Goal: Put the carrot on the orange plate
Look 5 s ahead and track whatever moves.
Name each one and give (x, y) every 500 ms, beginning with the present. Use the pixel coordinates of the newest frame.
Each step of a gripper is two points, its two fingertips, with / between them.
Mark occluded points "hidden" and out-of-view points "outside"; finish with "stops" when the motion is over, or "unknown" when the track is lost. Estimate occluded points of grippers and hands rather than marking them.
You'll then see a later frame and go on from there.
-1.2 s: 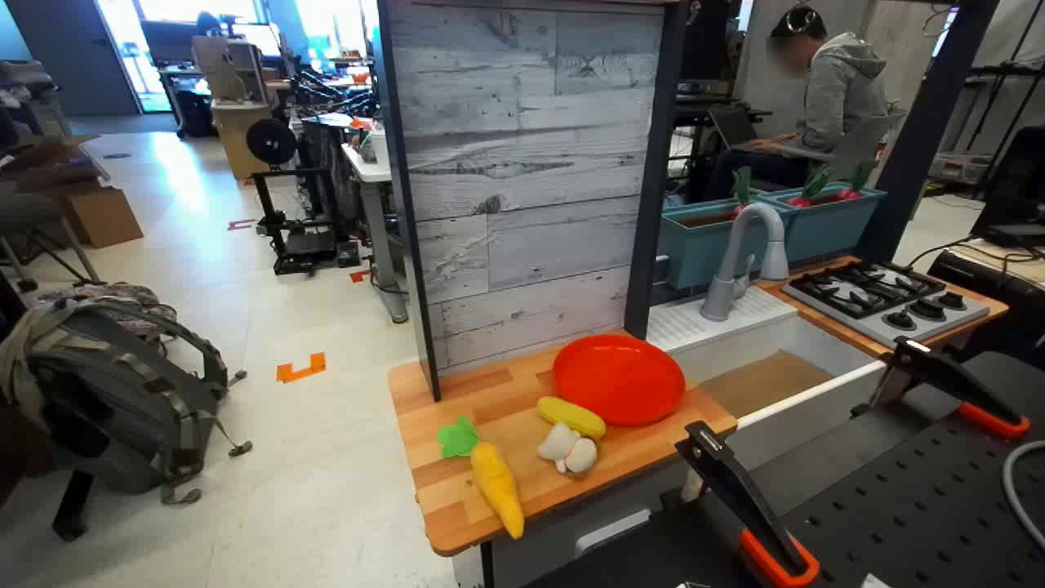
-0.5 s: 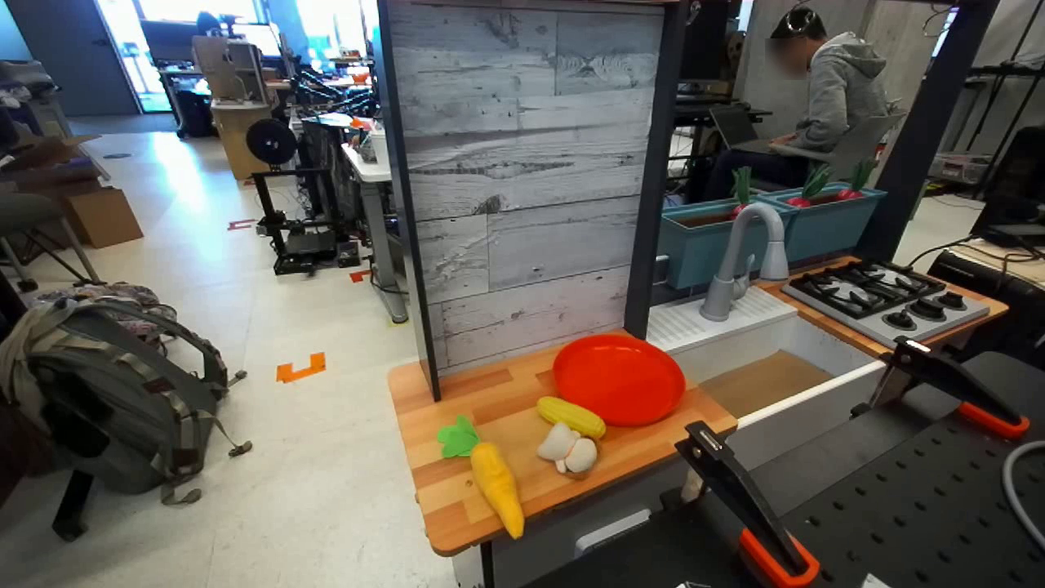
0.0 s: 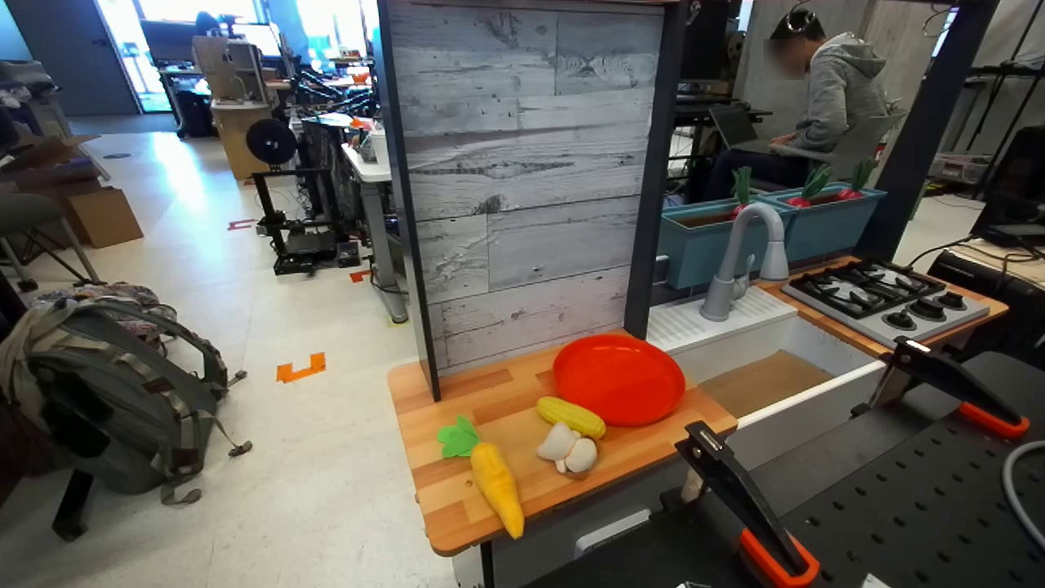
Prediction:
plush carrot with green leaves: (488, 474) (488, 474) (488, 474) (488, 474) (488, 474) (488, 474) (488, 474) (488, 468) (495, 441) (544, 351) (594, 331)
gripper: outside outside (713, 124)/(640, 127) (632, 288)/(562, 313) (573, 363)/(503, 390) (536, 419)/(465, 450) (532, 448)/(472, 477) (511, 468)/(491, 478) (505, 444)/(500, 447) (556, 347)/(551, 348) (608, 325)/(603, 325)

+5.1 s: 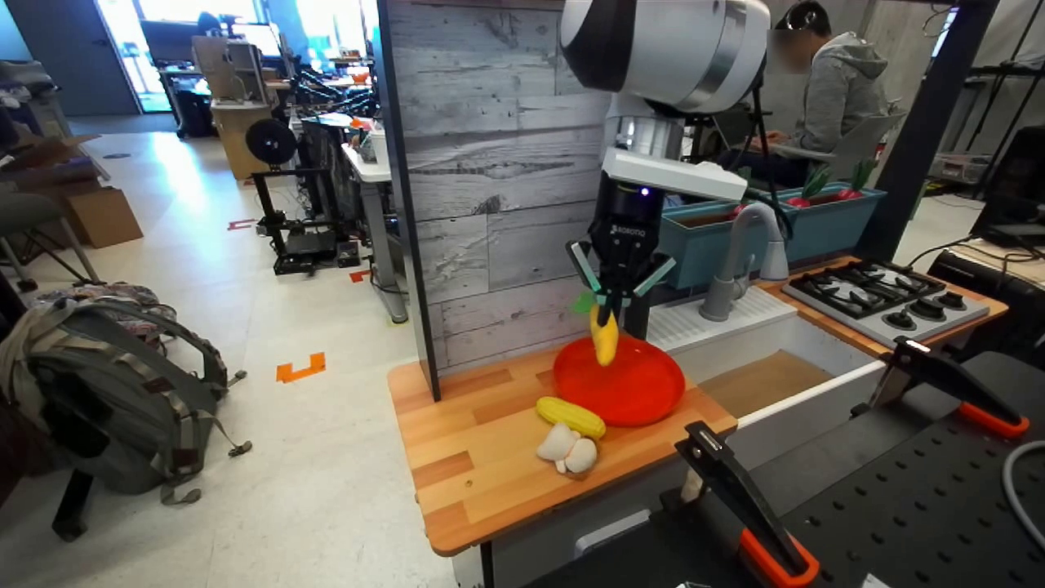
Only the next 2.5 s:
plush carrot with green leaves: (601, 328) (595, 349) (593, 359) stops
gripper: (611, 327)/(606, 326) (604, 350)/(599, 350) (596, 360)/(591, 359) (614, 361)/(574, 354) (625, 341)/(561, 332) (632, 328)/(561, 335)

